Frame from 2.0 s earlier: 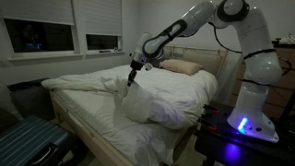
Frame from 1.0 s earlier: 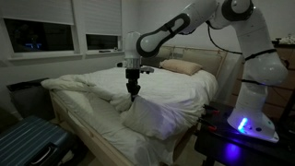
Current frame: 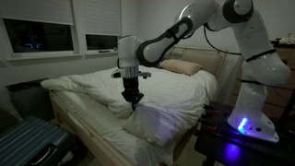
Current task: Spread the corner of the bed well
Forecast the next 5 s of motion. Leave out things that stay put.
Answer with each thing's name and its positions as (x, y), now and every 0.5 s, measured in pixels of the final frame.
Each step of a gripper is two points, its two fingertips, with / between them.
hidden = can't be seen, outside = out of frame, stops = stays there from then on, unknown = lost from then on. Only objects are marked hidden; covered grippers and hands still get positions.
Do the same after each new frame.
gripper: (133, 110)/(134, 110) (131, 113)/(133, 114) (104, 102)/(113, 107) (105, 88)/(108, 95) (107, 94)/(105, 101) (108, 97)/(102, 105) (120, 105)/(112, 114) (129, 110)/(120, 118) (137, 110)/(129, 118) (142, 109)/(134, 117) (137, 113)/(134, 117)

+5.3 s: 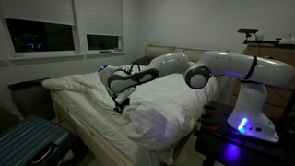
gripper: (128, 113)/(127, 114) (116, 112)/(115, 113) (113, 108)/(113, 110) (99, 107)/(97, 112) (104, 114)/(99, 122) (117, 128)/(113, 137) (127, 125)/(123, 135) (141, 128)/(137, 137) (152, 124)/(149, 133) (151, 127)/(148, 133) (135, 127)/(135, 127)

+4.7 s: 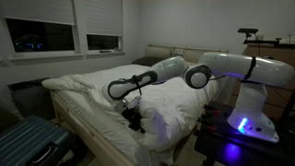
gripper: (146, 129)/(144, 133) (127, 119)/(127, 119) (124, 114)/(124, 114) (121, 106)/(122, 108) (100, 103)/(100, 108) (100, 107)/(100, 113) (109, 105)/(111, 110) (109, 104)/(111, 108) (109, 105)/(111, 109) (109, 101)/(115, 102) (117, 97)/(124, 95)

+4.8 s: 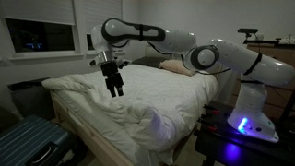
gripper: (114, 98)/(121, 96) (121, 99)/(129, 96) (125, 102)/(133, 99) (131, 103)/(136, 104) (135, 105)/(137, 109) (138, 109)/(138, 116) (133, 114)/(133, 117) (122, 120)/(122, 120) (121, 122)/(121, 122) (120, 123)/(121, 123) (107, 131)/(115, 131)

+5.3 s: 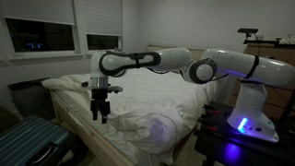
gripper: (96, 121)/(104, 124) (91, 101)/(94, 107) (99, 86)/(96, 92) (105, 77)/(100, 83) (106, 77)/(101, 82) (106, 77)/(101, 82) (105, 81)/(100, 86) (105, 101)/(102, 108) (116, 112)/(116, 119) (120, 124)/(122, 131) (129, 135)/(132, 137)

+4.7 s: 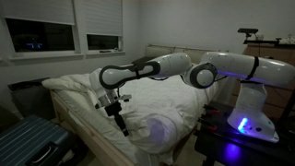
white duvet: (147, 101) (147, 101) (147, 101) (147, 101) (147, 101) (147, 101) (148, 100) (149, 97) (149, 94) (148, 91) (148, 89)
gripper: (124, 132)/(127, 136) (132, 135)/(134, 137) (138, 132)/(141, 136) (141, 131)/(146, 136) (146, 134)/(150, 138) (149, 136)/(151, 139) (148, 133)/(148, 133) (151, 115)/(151, 115) (149, 98)/(149, 98) (148, 80)/(148, 80) (157, 67)/(157, 67)

